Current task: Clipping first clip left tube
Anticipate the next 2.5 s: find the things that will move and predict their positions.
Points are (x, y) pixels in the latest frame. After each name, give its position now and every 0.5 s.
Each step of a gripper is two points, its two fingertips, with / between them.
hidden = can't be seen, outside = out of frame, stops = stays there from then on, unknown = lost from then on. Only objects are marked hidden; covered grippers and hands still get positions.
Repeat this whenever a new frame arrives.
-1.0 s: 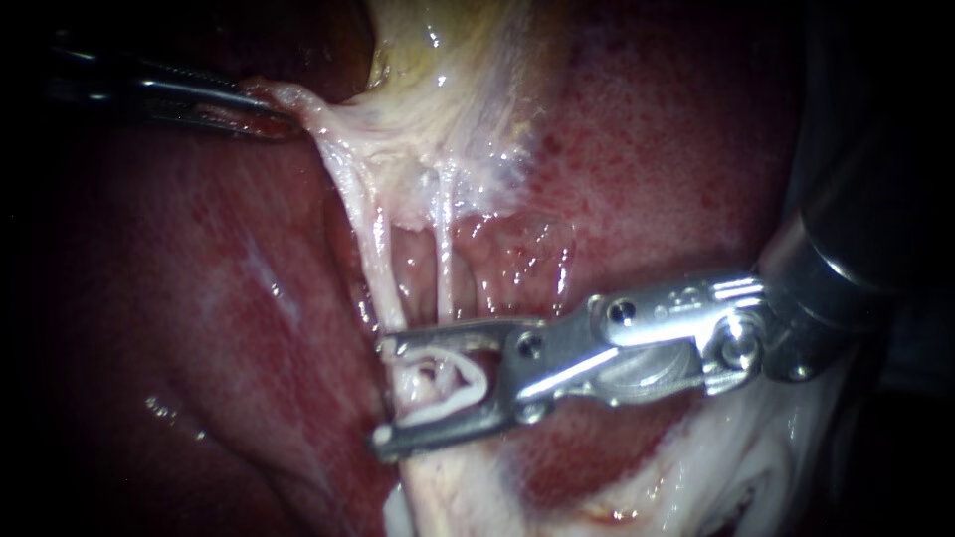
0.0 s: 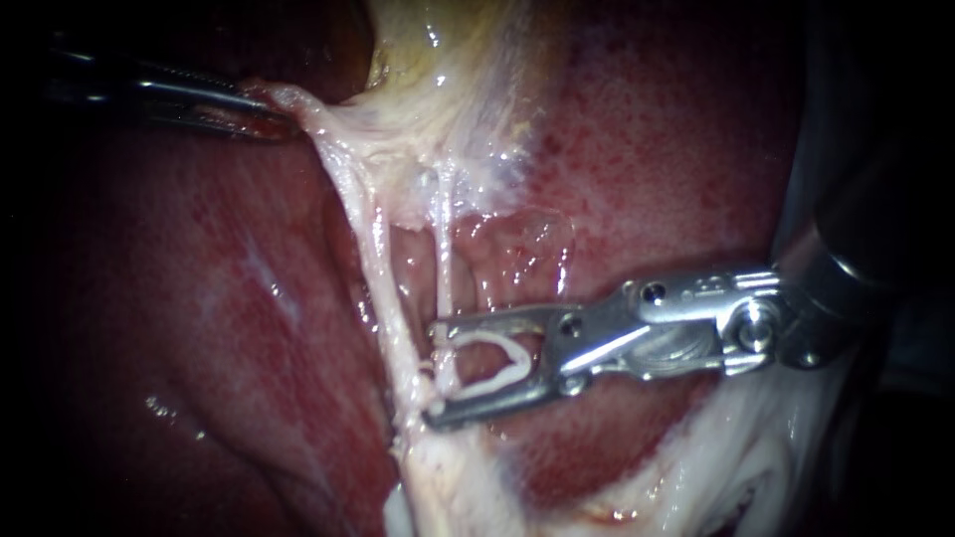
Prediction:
white surgical clip: (486, 364) (467, 364) (458, 365) (422, 380) (397, 403) (395, 430)
thick pale tissue tube: (385, 294) (384, 294) (382, 294) (380, 295) (378, 303) (372, 315)
right gripper: (431, 328)/(427, 419) (422, 334)/(413, 413) (413, 336)/(403, 413) (385, 346)/(369, 430) (342, 371)/(339, 450) (330, 401)/(337, 485)

